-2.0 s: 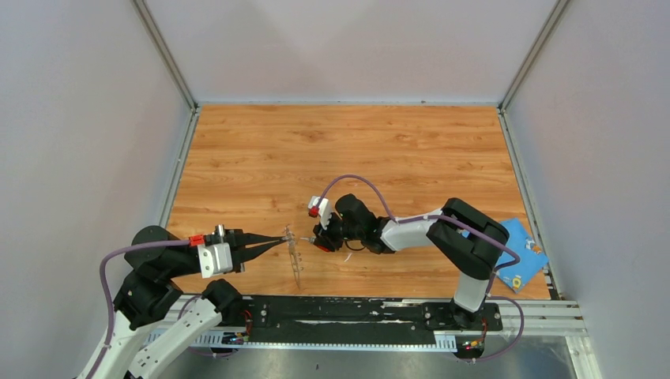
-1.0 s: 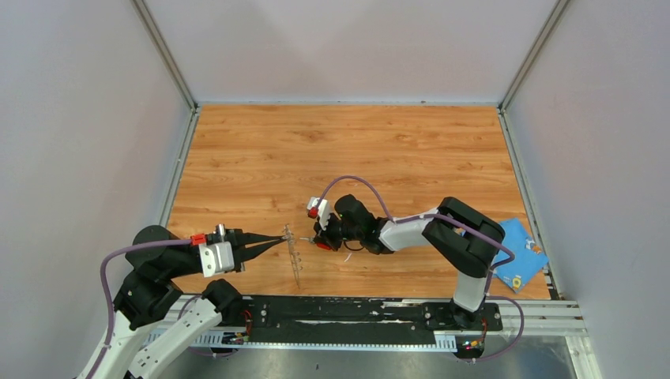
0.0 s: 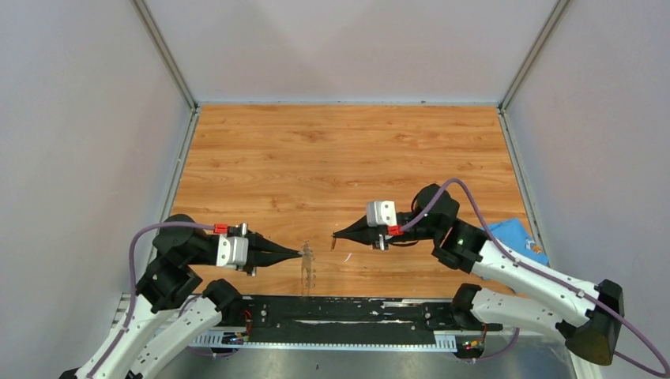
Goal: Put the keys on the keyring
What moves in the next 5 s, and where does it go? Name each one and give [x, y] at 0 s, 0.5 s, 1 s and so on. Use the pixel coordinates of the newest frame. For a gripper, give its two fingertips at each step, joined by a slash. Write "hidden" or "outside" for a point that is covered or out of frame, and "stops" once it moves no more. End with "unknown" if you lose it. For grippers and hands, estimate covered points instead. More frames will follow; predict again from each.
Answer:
red-headed key: [334, 242] [332, 246] [330, 252] [328, 255] [324, 255] [323, 255] [321, 253] [320, 253] [319, 253] stops
robot's right gripper: [333, 235]/[333, 235] [330, 241]/[330, 241] [327, 252]/[327, 252] [325, 255]/[325, 255] [322, 257]/[322, 257] [320, 256]/[320, 256] [318, 255]/[318, 255] [316, 256]/[316, 256] [314, 255]/[314, 255] [310, 255]/[310, 255] [307, 252]/[307, 252]

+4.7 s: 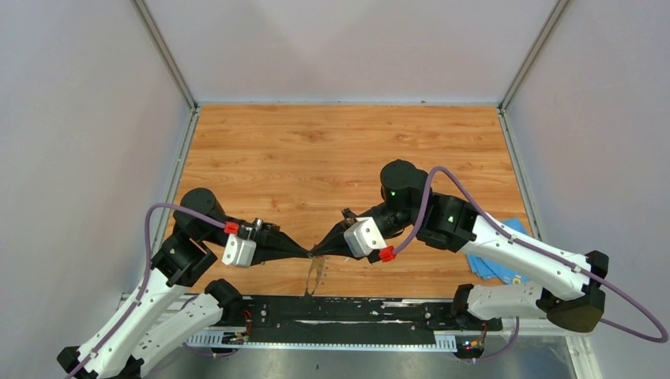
red-headed key: [316, 253] [314, 251] [314, 240] [325, 243] [323, 252] [323, 251] [321, 251] stops
robot's right gripper: [309, 254]/[309, 254] [307, 251]/[307, 251] [307, 239]/[307, 239] [325, 242]/[325, 242] [321, 251]/[321, 251] [320, 251]/[320, 251] [318, 252]/[318, 252] [317, 253]/[317, 253] [312, 254]/[312, 254] [309, 254]/[309, 254] [304, 250]/[304, 250]

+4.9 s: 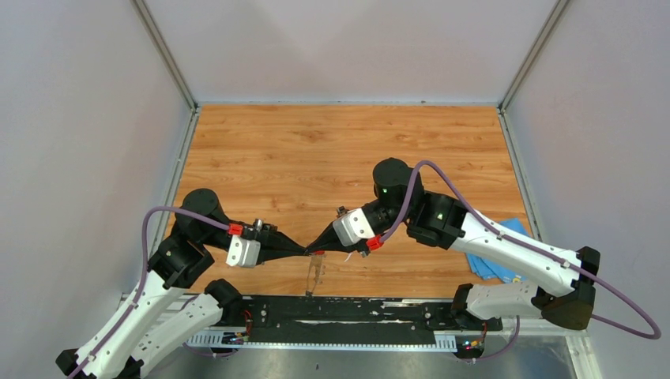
large flat metal keyring: [315, 271] [316, 268] [316, 266] [314, 267] [315, 265] [315, 264] [314, 264] [314, 264] [313, 263] [314, 257] [316, 244]
red-headed key: [316, 252] [316, 247] [315, 242] [314, 244] [315, 243] [313, 241] [311, 240] [310, 238] [308, 236] [307, 229] [306, 214]
robot's left gripper: [312, 253]/[312, 253] [312, 251]/[312, 251] [313, 245]/[313, 245] [311, 247]/[311, 247] [311, 245]/[311, 245] [311, 245]/[311, 245] [310, 244]/[310, 244] [309, 243]/[309, 243] [309, 244]/[309, 244] [310, 236]/[310, 236] [309, 221]/[309, 221]
robot's right gripper: [304, 250]/[304, 250] [304, 247]/[304, 247] [304, 241]/[303, 238] [303, 243]/[301, 239] [302, 241]/[300, 236] [303, 240]/[300, 233] [302, 236]/[299, 225] [301, 235]/[297, 219] [300, 226]/[297, 207] [316, 222]/[313, 196] [318, 233]/[314, 216]

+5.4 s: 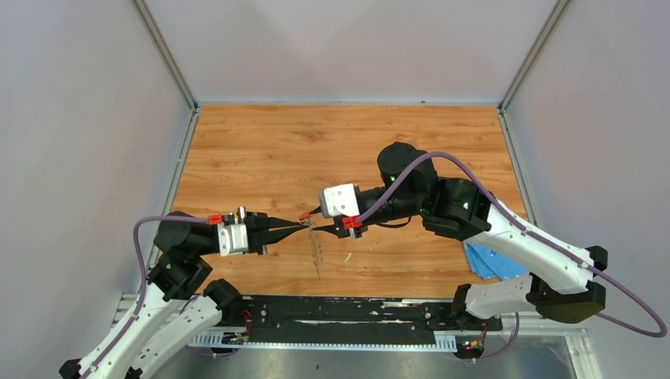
red-headed key: [306, 217] [306, 216] [309, 218] [312, 223] [313, 231] stops
robot's left gripper: [308, 223]/[308, 223] [308, 223]/[308, 223] [309, 222]/[309, 224] [300, 220]/[302, 230] [308, 232]/[307, 238] [309, 238]/[308, 241] [305, 240]/[305, 240] [305, 230]/[303, 247] [309, 222]/[309, 237] [314, 222]/[315, 227] [312, 223]/[312, 223]
robot's right gripper: [312, 228]/[309, 215] [307, 225]/[306, 221] [307, 221]/[307, 221] [315, 228]/[315, 228] [315, 239]/[315, 239] [314, 240]/[314, 240] [313, 235]/[313, 235] [311, 230]/[311, 230] [314, 228]/[314, 228] [314, 222]/[314, 222] [316, 225]/[318, 216]

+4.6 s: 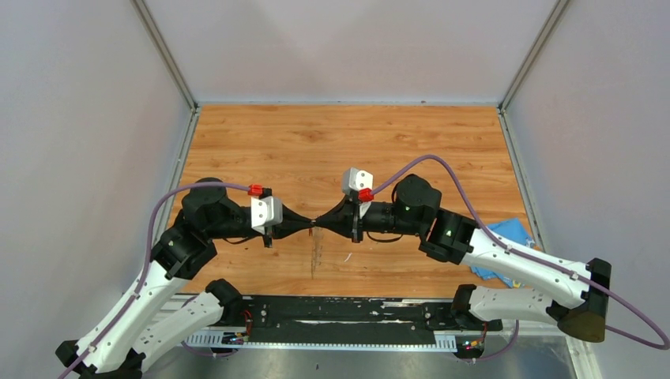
red-headed key: [311, 229] [307, 230] [310, 226] [309, 227] [309, 228] [311, 229] [311, 227] [307, 221] [304, 216] [306, 218] [308, 222]
robot's left gripper: [315, 222]/[315, 223] [311, 223]/[311, 223] [312, 220]/[312, 220] [312, 221]/[312, 221] [312, 222]/[312, 222] [311, 218]/[311, 225] [308, 215]/[308, 229] [308, 219]/[308, 225] [305, 224]/[305, 224] [304, 219]/[304, 233] [308, 215]/[308, 226]
robot's right gripper: [313, 221]/[313, 221] [316, 217]/[318, 204] [314, 228]/[314, 219] stops

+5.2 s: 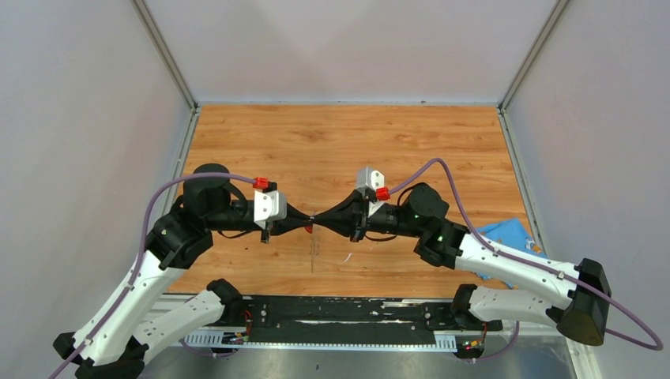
large flat metal keyring: [313, 244] [312, 242] [312, 240] [314, 239] [317, 236] [313, 241] [312, 238] [318, 234] stops
robot's left gripper: [312, 220]/[312, 222] [312, 220]/[312, 220] [310, 219]/[310, 219] [310, 219]/[310, 219] [309, 215]/[309, 227] [306, 208]/[307, 223] [308, 207]/[309, 217] [310, 209]/[311, 222] [311, 215]/[311, 215] [311, 218]/[312, 232] [298, 209]/[300, 224]
robot's right gripper: [311, 219]/[311, 219] [311, 212]/[313, 198] [311, 222]/[310, 216] [311, 220]/[311, 218] [314, 216]/[314, 216] [317, 212]/[317, 212] [315, 208]/[315, 208] stops

